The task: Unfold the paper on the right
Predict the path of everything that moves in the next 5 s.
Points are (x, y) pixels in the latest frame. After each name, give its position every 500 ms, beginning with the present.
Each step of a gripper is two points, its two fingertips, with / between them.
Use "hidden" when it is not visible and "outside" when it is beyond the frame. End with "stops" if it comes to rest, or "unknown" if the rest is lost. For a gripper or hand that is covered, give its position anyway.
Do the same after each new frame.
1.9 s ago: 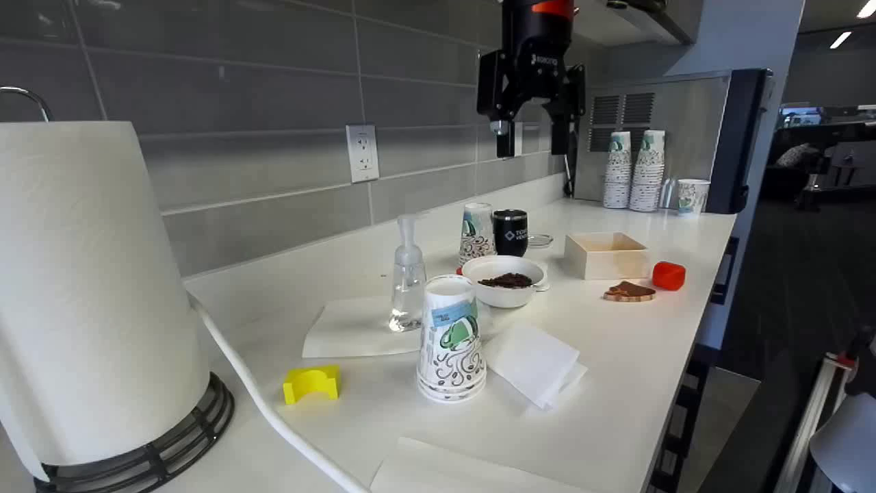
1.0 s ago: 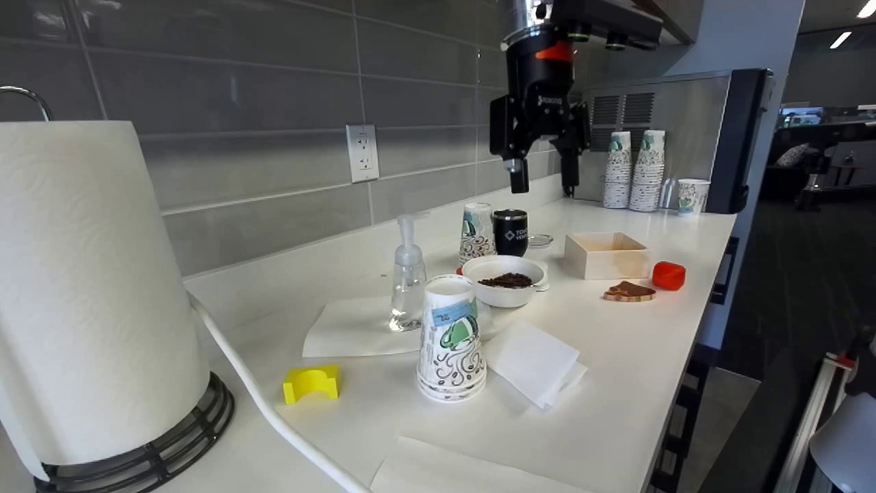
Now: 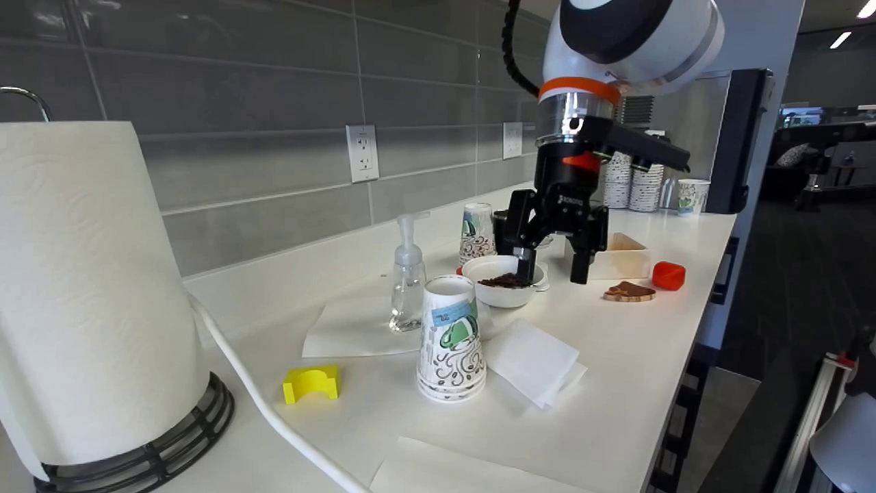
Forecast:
white paper napkin: (535, 363) (535, 363) (535, 363) (535, 363) (534, 363) (538, 358) (584, 346) (622, 332) (638, 317) (652, 304) (644, 302)
gripper: (576, 283)/(528, 281) (556, 301)/(506, 299) (567, 330)/(516, 334) (566, 354)/(528, 359) (550, 362)/(542, 363) (547, 352)/(546, 352) (597, 342)/(596, 342) (649, 312)/(648, 312) (661, 293)/(661, 293) (648, 289)/(648, 290) (641, 274)/(641, 274)

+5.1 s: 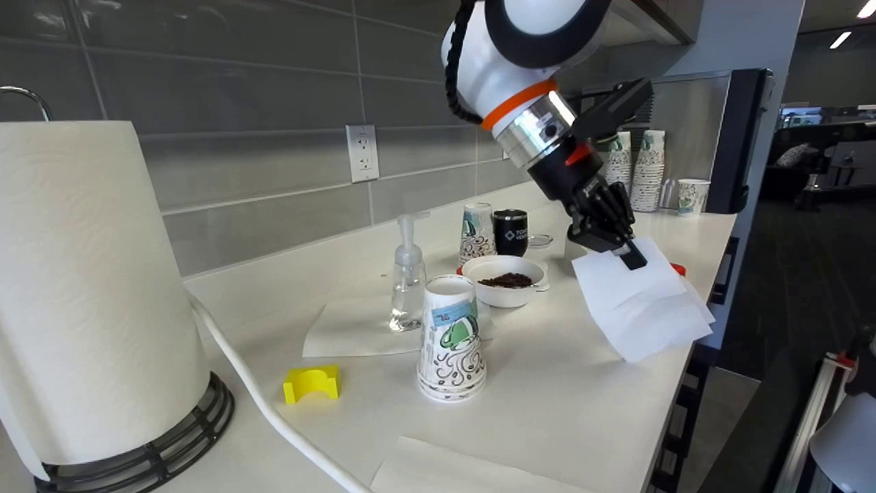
white paper napkin: (642, 301) (623, 276) (637, 269) (688, 305) (714, 345) (698, 330) (652, 317) (640, 320) (641, 337) (618, 350) (571, 355)
gripper: (639, 263)/(638, 264) (634, 229)/(634, 230) (660, 212)/(660, 212) (711, 235)/(711, 234) (736, 256)/(738, 255) (721, 239)/(722, 238) (670, 244)/(671, 243) (649, 257)/(649, 256) (656, 267)/(657, 266) (640, 261)/(641, 261) (599, 283)/(600, 282)

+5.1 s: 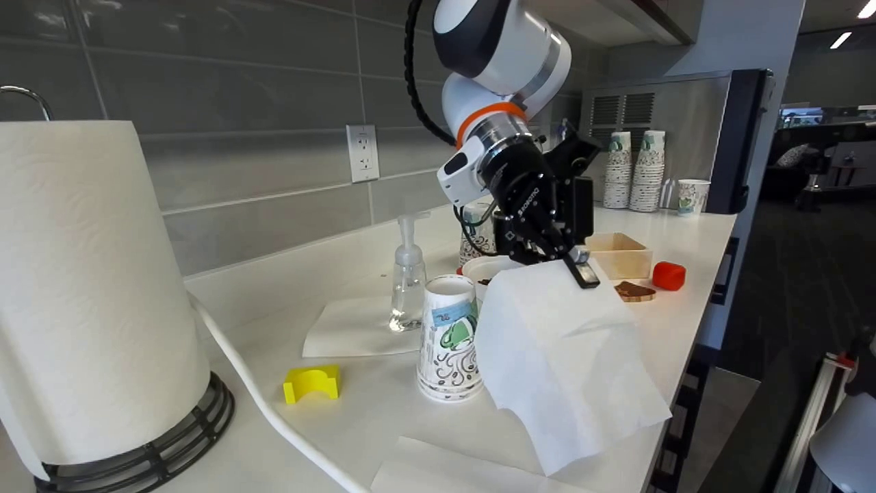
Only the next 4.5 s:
white paper napkin: (565, 356) (554, 348) (569, 337) (569, 344) (567, 356) (564, 361) (564, 365) (568, 371) (585, 385) (591, 390)
gripper: (592, 287)/(593, 287) (573, 292)/(573, 291) (582, 283)/(583, 283) (590, 288)/(591, 288) (599, 295)/(600, 294) (587, 306)/(587, 306) (586, 315)/(586, 315) (577, 321)/(579, 321) (561, 311)/(570, 317) (557, 283)/(566, 295)

